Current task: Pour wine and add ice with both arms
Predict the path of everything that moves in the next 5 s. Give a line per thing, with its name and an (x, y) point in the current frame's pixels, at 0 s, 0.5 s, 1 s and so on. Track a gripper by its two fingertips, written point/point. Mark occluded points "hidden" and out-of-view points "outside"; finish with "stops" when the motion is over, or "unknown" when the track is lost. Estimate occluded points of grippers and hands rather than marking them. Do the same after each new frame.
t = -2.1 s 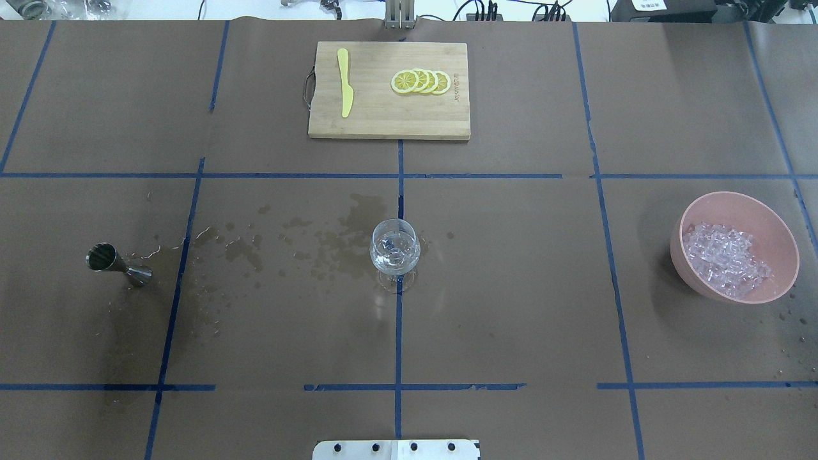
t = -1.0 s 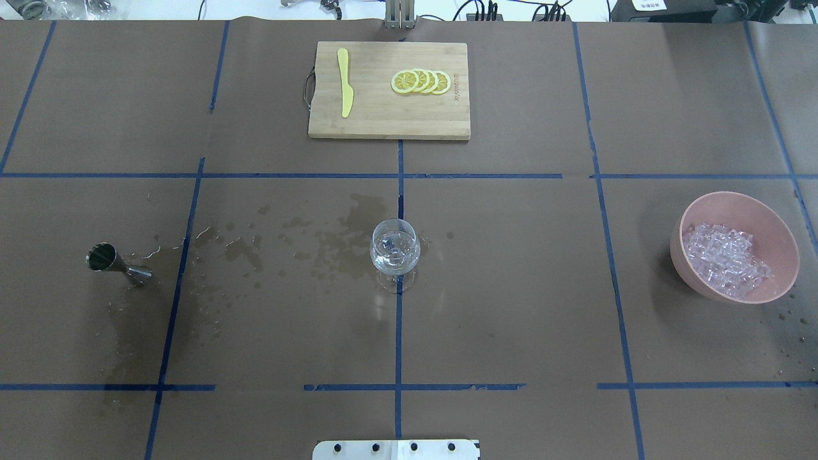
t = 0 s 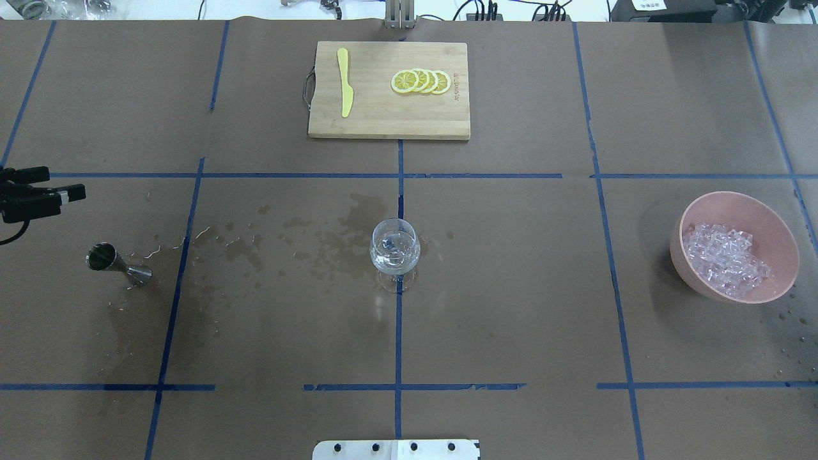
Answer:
robot's left gripper: (45, 184)/(81, 201) (39, 223)/(79, 242) (50, 250)/(92, 268) (70, 266)/(115, 282) (90, 269)/(135, 283) (89, 264)/(135, 275) (104, 264)/(147, 274) (108, 264)/(146, 272) (112, 264)/(145, 272) (120, 264)/(140, 268) (123, 264)/(137, 267)

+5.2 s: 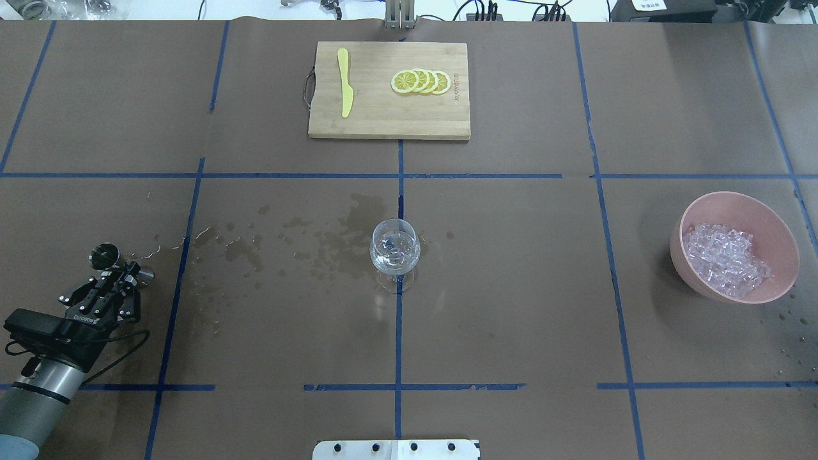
steel jigger: (120, 264) (117, 262) (123, 259) (138, 255) (182, 246) (212, 238) (252, 232) (292, 225) (319, 220) (337, 218) (353, 217)
robot's left gripper: (125, 264)/(136, 266) (123, 262)/(133, 264) (122, 259)/(132, 261) (148, 254)/(158, 256) (191, 242)/(202, 245) (222, 233)/(234, 236) (255, 228)/(267, 231) (293, 222)/(306, 226) (319, 217)/(332, 222) (329, 215)/(342, 221) (342, 213)/(354, 220)

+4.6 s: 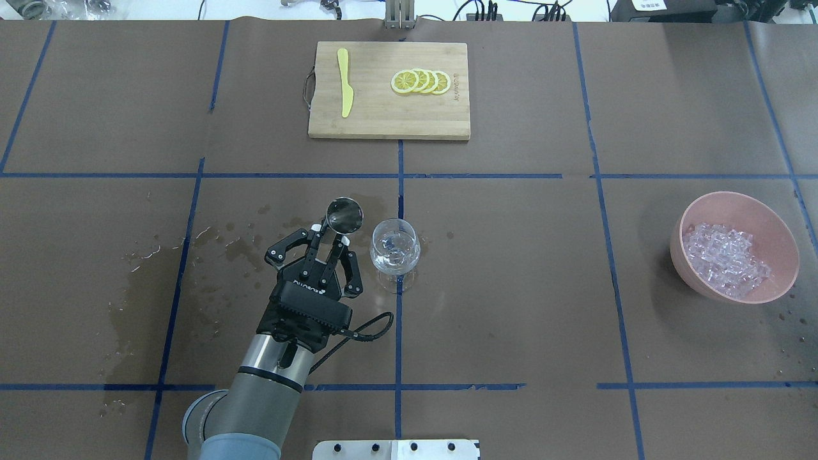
steel jigger: (341, 217) (355, 217) (358, 218) (357, 213) (355, 209) (352, 205) (350, 201) (346, 197) (341, 192) (335, 188) (292, 192)
robot's left gripper: (333, 214)/(345, 220) (344, 213)/(356, 220) (346, 210)/(356, 218) (345, 203)/(354, 211) (348, 197)/(355, 206) (348, 193)/(353, 202) (347, 189)/(350, 198) (344, 183)/(346, 192) (341, 181)/(342, 190) (332, 176)/(337, 185) (292, 177)/(303, 185)

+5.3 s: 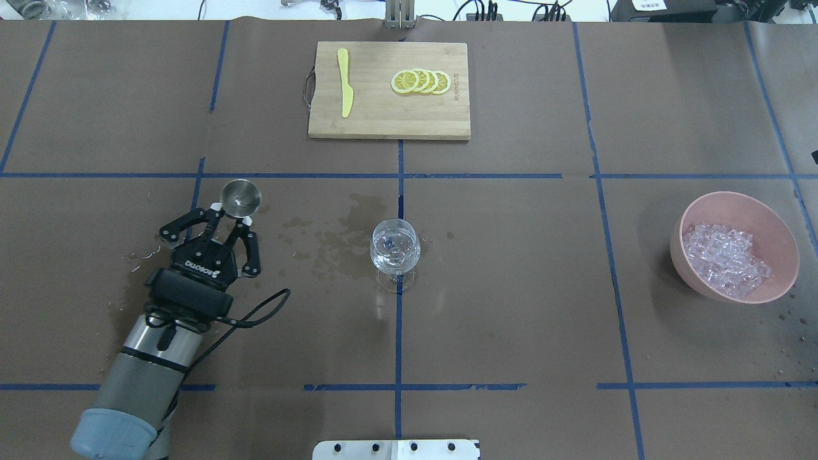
steel jigger: (240, 201) (139, 222) (75, 231) (67, 245) (80, 256) (90, 269) (93, 275) (97, 281) (100, 286) stops
robot's left gripper: (227, 194)/(241, 201) (141, 218)/(153, 223) (71, 230)/(83, 234) (77, 245)/(89, 249) (86, 250)/(98, 254) (96, 267)/(106, 270) (91, 272)/(102, 274) (98, 279)/(109, 281) (108, 284)/(118, 287) stops

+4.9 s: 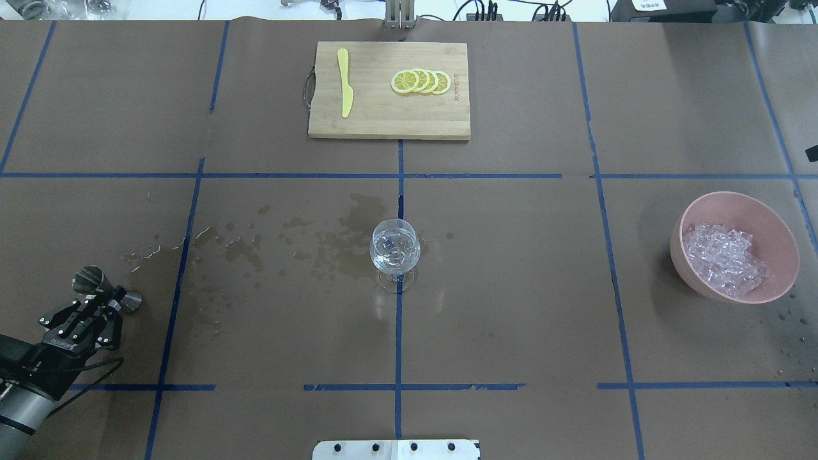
clear ice cube: (726, 253) (726, 253) (726, 253) (726, 253) (726, 253) (726, 253) (726, 253) (726, 253) (726, 253) (725, 252) (703, 234)
robot's left gripper: (111, 287)/(122, 290) (112, 288)/(123, 291) (104, 289)/(133, 299) (85, 300)/(124, 319) (37, 319)/(71, 349) outside/(14, 355) outside/(3, 285) outside/(4, 270) outside/(17, 265) outside/(17, 263) outside/(9, 238)
robot's right gripper: (803, 153)/outside (803, 153)/outside (803, 153)/outside (802, 153)/outside (789, 156)/outside (737, 185)/(777, 186) (712, 211)/(752, 212) (711, 234)/(751, 238) (717, 247)/(749, 251) (721, 248)/(733, 250) (699, 227)/(712, 229)

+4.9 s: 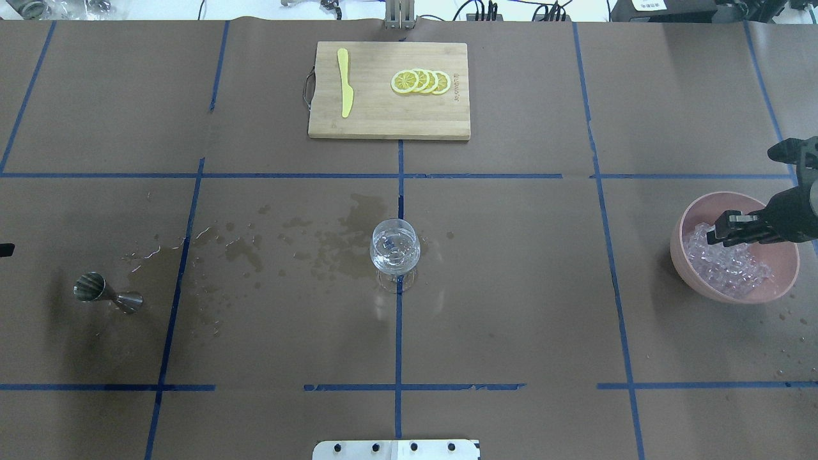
clear ice cube: (712, 241) (671, 206) (577, 215) (496, 227) hidden hidden hidden (395, 249) stops
robot's left gripper: outside/(10, 249) outside/(13, 204) outside outside outside outside outside outside outside outside outside
robot's right gripper: (705, 234)/(718, 236) (665, 196)/(679, 199) (564, 198)/(578, 204) (451, 225)/(467, 231) (396, 238)/(412, 245) (372, 222)/(388, 228) (391, 217)/(408, 224) (386, 214)/(419, 227) (461, 180)/(502, 195) (614, 144)/(670, 149) (769, 120)/outside

